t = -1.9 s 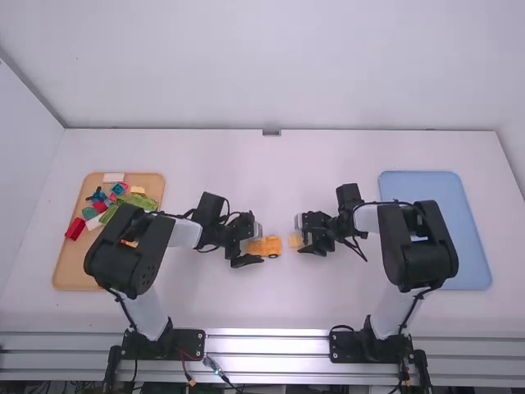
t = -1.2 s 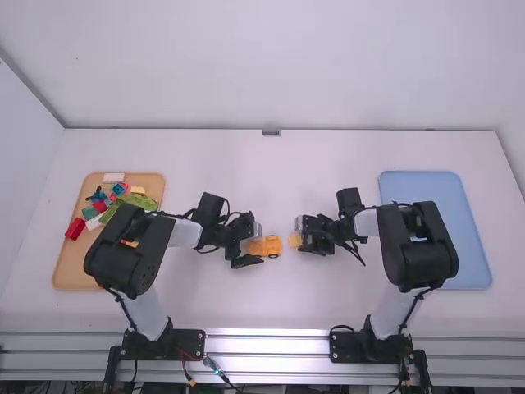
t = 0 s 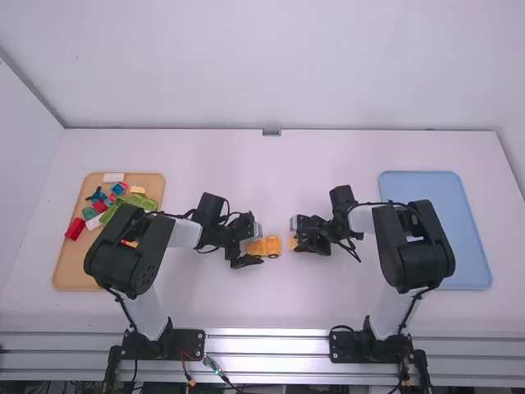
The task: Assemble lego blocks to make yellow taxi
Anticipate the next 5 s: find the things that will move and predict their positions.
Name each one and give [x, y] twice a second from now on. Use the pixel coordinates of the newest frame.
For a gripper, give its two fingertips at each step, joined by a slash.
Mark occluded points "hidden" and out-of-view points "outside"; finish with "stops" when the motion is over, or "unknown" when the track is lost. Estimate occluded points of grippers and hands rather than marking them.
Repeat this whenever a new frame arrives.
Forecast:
yellow lego block: [295, 243] [284, 232] [281, 235] [277, 238] [274, 239] [273, 237] [272, 237] [272, 238] [273, 241] stops
robot's left gripper: [261, 231]/[263, 261] [262, 231]/[263, 261] [263, 237]/[263, 255] [263, 232]/[263, 250] [262, 237]/[263, 255] stops
robot's right gripper: [295, 248]/[295, 240] [284, 237]/[283, 229] [282, 239]/[281, 230] [276, 234]/[275, 226] [274, 242]/[273, 233] [274, 242]/[273, 233] [274, 243]/[273, 234] [274, 243]/[272, 234] [273, 246]/[273, 238] [273, 251]/[273, 231] [279, 233]/[279, 233]

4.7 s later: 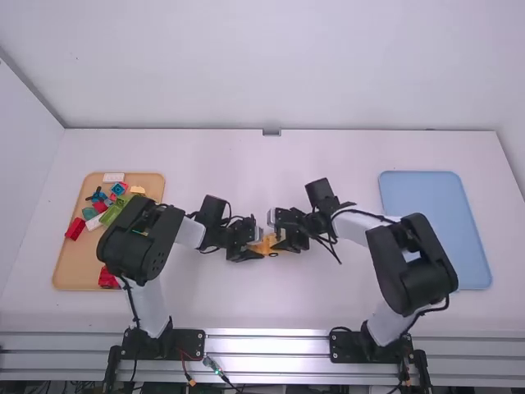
robot's right gripper: [272, 247]/[271, 227] [280, 240]/[279, 221] [276, 248]/[276, 230] [275, 249]/[275, 235] [274, 246]/[274, 239] [274, 246]/[273, 238] [271, 244]/[271, 237] [268, 248]/[267, 240] [272, 245]/[272, 237] [270, 245]/[269, 237] [268, 239]/[268, 233]

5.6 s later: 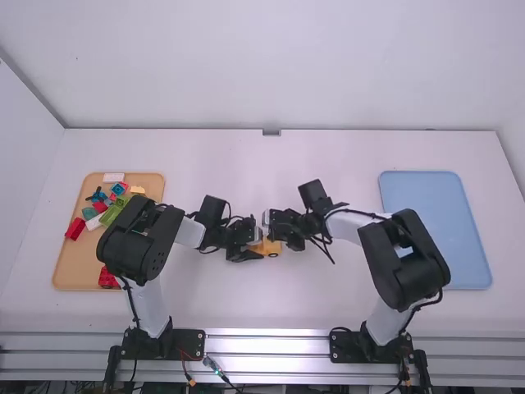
yellow lego car base with wheels: [265, 245] [265, 245] [265, 244] [267, 242] [273, 239] stops
yellow lego block: [273, 242] [273, 242] [273, 241] [275, 239] [281, 235] stops
robot's left gripper: [263, 238]/[263, 256] [263, 238]/[263, 256] [263, 238]/[263, 256] [263, 234]/[263, 252] [271, 231]/[272, 248] [273, 222]/[274, 252] [246, 204]/[252, 232] [153, 150]/[187, 149] [125, 166]/[154, 149] [134, 175]/[161, 159] [137, 181]/[158, 164]
robot's right gripper: [269, 238]/[269, 238] [269, 242]/[269, 242] [268, 242]/[268, 242] [277, 218]/[282, 192] [292, 213]/[306, 184] [290, 213]/[303, 184] [289, 209]/[302, 180] [288, 205]/[302, 175] [290, 197]/[308, 171] [284, 200]/[301, 172] [283, 197]/[301, 169]

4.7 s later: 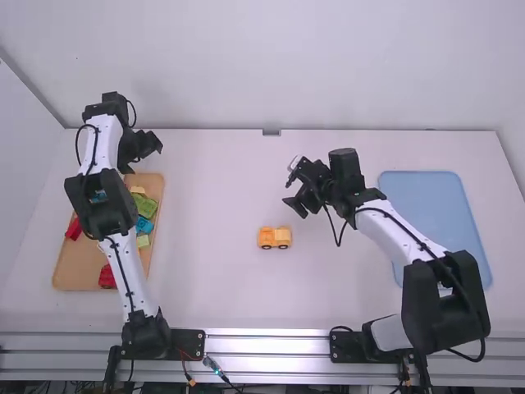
robot's left gripper: [134, 170]/[159, 152] [135, 187]/[153, 172] [137, 191]/[148, 181] [140, 192]/[148, 184] [143, 195]/[150, 187] [141, 196]/[147, 188] [142, 195]/[146, 189] [143, 194]/[146, 190] [142, 191]/[145, 187] [136, 163]/[140, 159] [179, 141]/[184, 138]
robot's right gripper: [284, 199]/[302, 171] [283, 197]/[301, 169] [283, 196]/[301, 169] [283, 196]/[301, 169] [283, 196]/[301, 169] [283, 198]/[302, 171] [283, 198]/[302, 171] [283, 198]/[302, 171] [283, 199]/[302, 172] [278, 179]/[301, 155] [277, 171]/[302, 152]

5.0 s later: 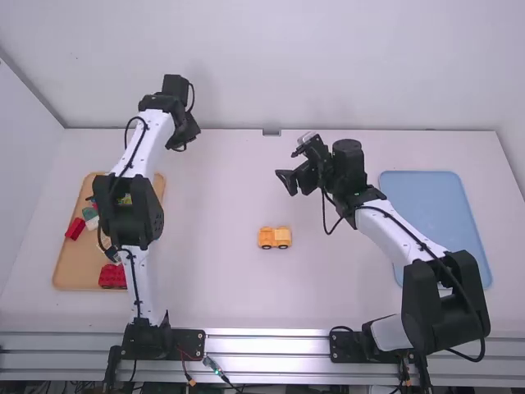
yellow lego block: hidden [213, 149] [226, 176] [230, 173] [239, 175] [243, 181] [246, 183] [246, 182] [247, 181] [252, 178] hidden
robot's left gripper: [179, 141]/[184, 138] [214, 157]/[220, 157] [226, 183]/[232, 185] [231, 180]/[237, 182] [240, 180]/[246, 183] [242, 183]/[247, 187] [244, 186]/[248, 190] [245, 184]/[250, 189] [247, 186]/[252, 190] [238, 176]/[261, 200] [192, 178]/[223, 185]
robot's right gripper: [277, 171]/[302, 152] [281, 155]/[307, 142] [257, 168]/[271, 156] [239, 180]/[251, 168] [245, 172]/[258, 162] [250, 179]/[261, 170] [242, 188]/[251, 177] [242, 184]/[249, 178] [243, 183]/[249, 178] [245, 179]/[251, 175] [262, 184]/[269, 181]

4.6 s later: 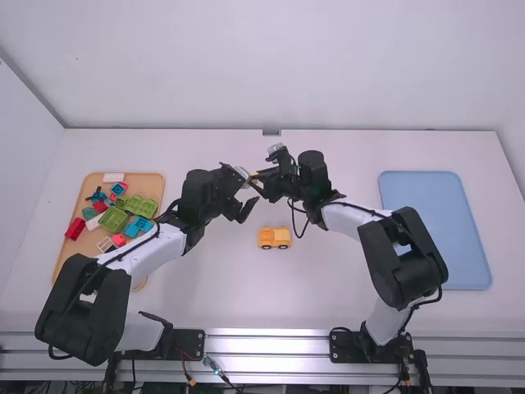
yellow lego block: [253, 177] hidden hidden hidden hidden hidden hidden hidden hidden [237, 238] [237, 238]
robot's left gripper: [234, 176]/[259, 198] [179, 175]/[210, 179] [128, 182]/[159, 173] [130, 182]/[160, 174] [130, 183]/[160, 174] [130, 183]/[160, 174] [130, 183]/[160, 174] [130, 184]/[161, 175] [130, 184]/[161, 175] [133, 186]/[163, 177] [164, 183]/[192, 192]
robot's right gripper: [247, 178]/[253, 174] [259, 182]/[266, 177] [236, 204]/[240, 195] [233, 235]/[234, 226] [232, 238]/[232, 229] [232, 238]/[232, 229] [235, 242]/[235, 233] [234, 242]/[234, 232] [236, 247]/[236, 222] [235, 228]/[240, 200] [253, 188]/[269, 160]

